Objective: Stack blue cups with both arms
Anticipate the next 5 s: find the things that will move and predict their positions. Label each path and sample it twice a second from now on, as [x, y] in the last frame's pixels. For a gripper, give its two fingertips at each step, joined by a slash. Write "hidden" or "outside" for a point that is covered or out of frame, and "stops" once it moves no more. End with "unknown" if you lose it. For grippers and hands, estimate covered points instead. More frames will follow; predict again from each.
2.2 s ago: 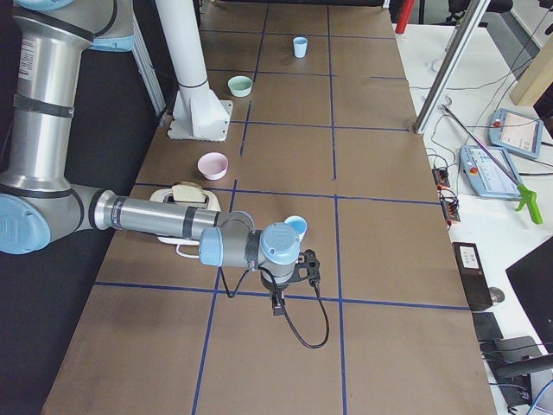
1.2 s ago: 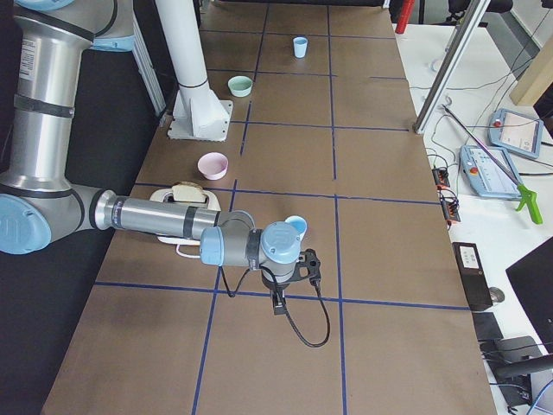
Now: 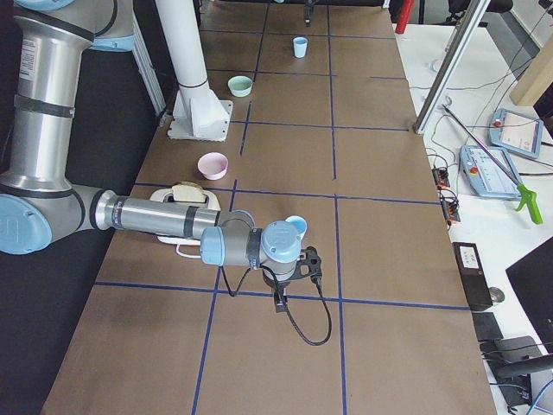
light blue cup: [300, 48] [300, 48] [300, 48] [300, 49] [302, 58] [304, 66] [301, 85] [295, 108] [293, 115] stops
robot's left gripper: [311, 20]/[308, 27] [299, 31]/[298, 39] [298, 34]/[297, 42] [299, 39]/[298, 46] [301, 45]/[301, 45] [308, 51]/[308, 51] [300, 85]/[300, 86] [293, 108]/[293, 108] [292, 109]/[292, 113] [294, 95]/[295, 106] [301, 60]/[298, 70]

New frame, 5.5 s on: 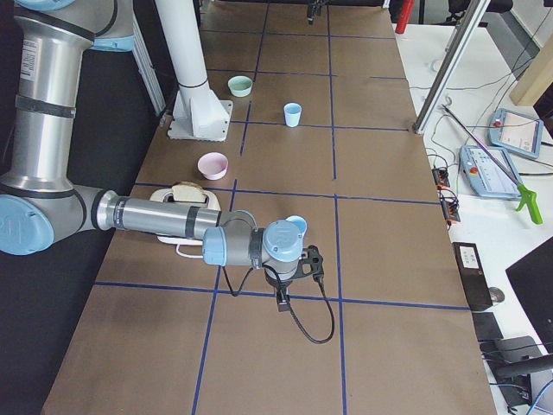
light blue cup: [295, 229] hidden hidden [295, 229] [295, 229] [295, 229] [300, 209] [310, 167] [312, 124] [305, 102] [299, 107]
robot's left gripper: [318, 16]/[311, 24] outside outside stops
robot's right gripper: [276, 273]/[281, 303] [282, 267]/[289, 296] [299, 234]/[304, 261] [308, 221]/[312, 245] [296, 231]/[300, 254] [293, 233]/[297, 253] [298, 232]/[298, 233] [313, 186]/[313, 187] [311, 127]/[311, 128] [300, 99]/[300, 99] [294, 104]/[294, 104]

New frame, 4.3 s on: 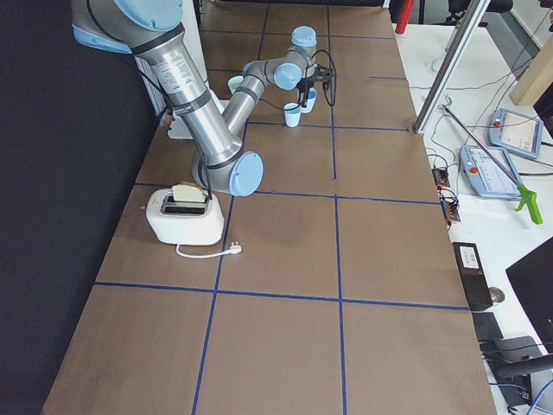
light blue cup: [308, 100] [302, 105] [296, 109] stops
robot's right gripper: [304, 106]/[304, 107] [295, 101]/[295, 101] [292, 105]/[292, 106] [292, 101]/[289, 109] [299, 104]/[296, 118] [321, 156]/[327, 174] [295, 232]/[305, 258] [274, 262]/[282, 290] stops

